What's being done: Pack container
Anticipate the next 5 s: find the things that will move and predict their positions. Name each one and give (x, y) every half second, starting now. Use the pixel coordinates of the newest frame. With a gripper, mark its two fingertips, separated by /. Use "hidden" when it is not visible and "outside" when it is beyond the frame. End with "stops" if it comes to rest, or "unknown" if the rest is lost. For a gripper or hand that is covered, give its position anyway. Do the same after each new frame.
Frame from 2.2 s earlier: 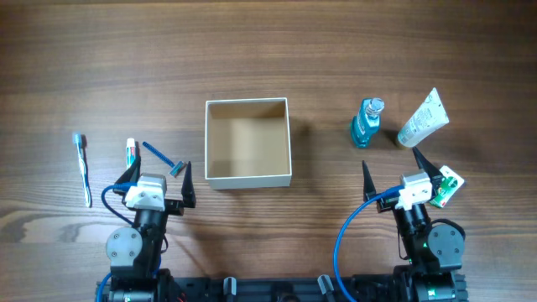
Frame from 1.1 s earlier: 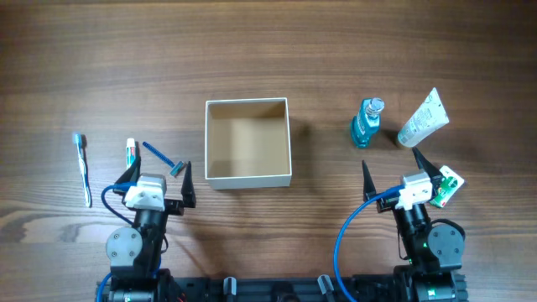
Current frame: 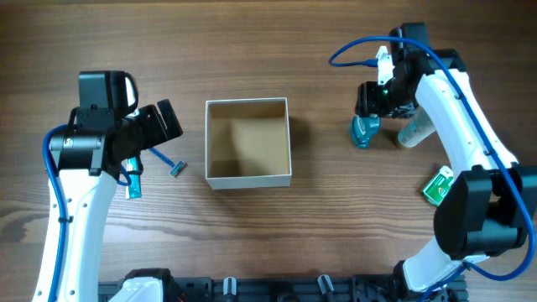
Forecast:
blue mouthwash bottle: (366, 122) (360, 136) (292, 129) (224, 122) stops
white lotion tube: (424, 120) (424, 120) (424, 120) (424, 120) (424, 120) (424, 120) (413, 119) (357, 113) (302, 107) (268, 104) (268, 104)
robot's left gripper: (129, 133)/(173, 118) (122, 135)/(168, 120) (73, 163)/(115, 135) stops
robot's right gripper: (360, 111)/(383, 111) (355, 121)/(370, 121) (231, 120)/(248, 119) (220, 113)/(241, 112) (208, 120)/(236, 111) (433, 66)/(479, 82) (407, 111)/(438, 114) (420, 114)/(425, 115) (274, 104)/(279, 103) (264, 101)/(287, 100) (393, 69)/(425, 88)

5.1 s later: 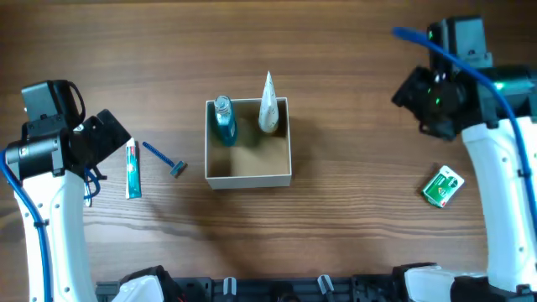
green soap box: (443, 186) (443, 186) (434, 175) (400, 129) hidden (261, 145) stops
blue razor: (164, 159) (164, 159) (164, 159) (164, 159) (164, 159) (164, 159) (164, 159) (164, 159) (166, 155) (160, 144) (163, 136)
robot's left gripper: (72, 162)/(113, 133) (72, 162)/(113, 133) (72, 162)/(113, 133) (72, 162)/(113, 133) (71, 162)/(113, 133) (71, 161)/(113, 133) (141, 160)/(175, 135) (156, 170)/(187, 146) (169, 162)/(178, 155) (173, 159)/(174, 158) (161, 123)/(162, 123)
robot's right gripper: (405, 98)/(435, 119) (434, 173)/(462, 205) (438, 180)/(447, 188) (345, 139)/(363, 133) (248, 146)/(259, 130) (254, 132)/(292, 98) (348, 119)/(389, 125) stops

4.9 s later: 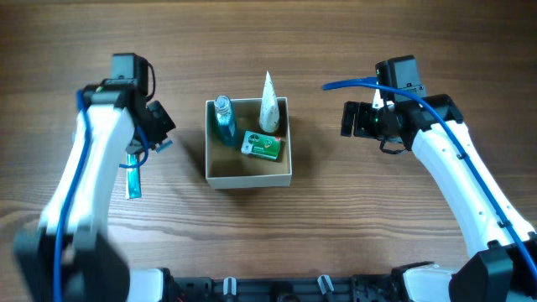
blue razor: (155, 134) (196, 144) (236, 153) (268, 161) stops
teal toothpaste tube: (133, 169) (133, 169) (133, 169) (139, 166) (170, 152) (201, 139) (221, 145) (239, 156) (250, 163) stops
blue and white toothbrush: (82, 169) (82, 169) (82, 169) (82, 169) (82, 169) (82, 169) (82, 169) (82, 169) (85, 167) (120, 140) (203, 131)
robot's left gripper: (156, 138)/(157, 137) (241, 145)/(241, 145) (221, 127)/(248, 162) (101, 174)/(139, 156) (130, 163)/(134, 161) (165, 113)/(165, 113) (246, 134)/(261, 159) (42, 158)/(85, 136) (82, 170)/(105, 157) (96, 166)/(96, 165) (237, 141)/(237, 141)

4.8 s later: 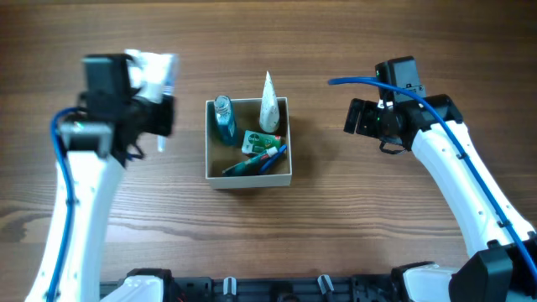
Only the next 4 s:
blue and white toothbrush: (166, 106) (241, 156) (248, 154) stops
robot's left gripper: (163, 103)/(164, 103) (242, 136)/(253, 159) (101, 121)/(150, 120) (85, 162)/(139, 156) (87, 163)/(140, 156) (87, 162)/(140, 156) (125, 156)/(176, 163) (148, 156)/(194, 166) (148, 156)/(194, 166)
robot's right gripper: (353, 120)/(394, 131) (353, 121)/(394, 131) (352, 103)/(395, 107) (380, 138)/(426, 147) (396, 147)/(442, 149) (381, 155)/(425, 153) stops

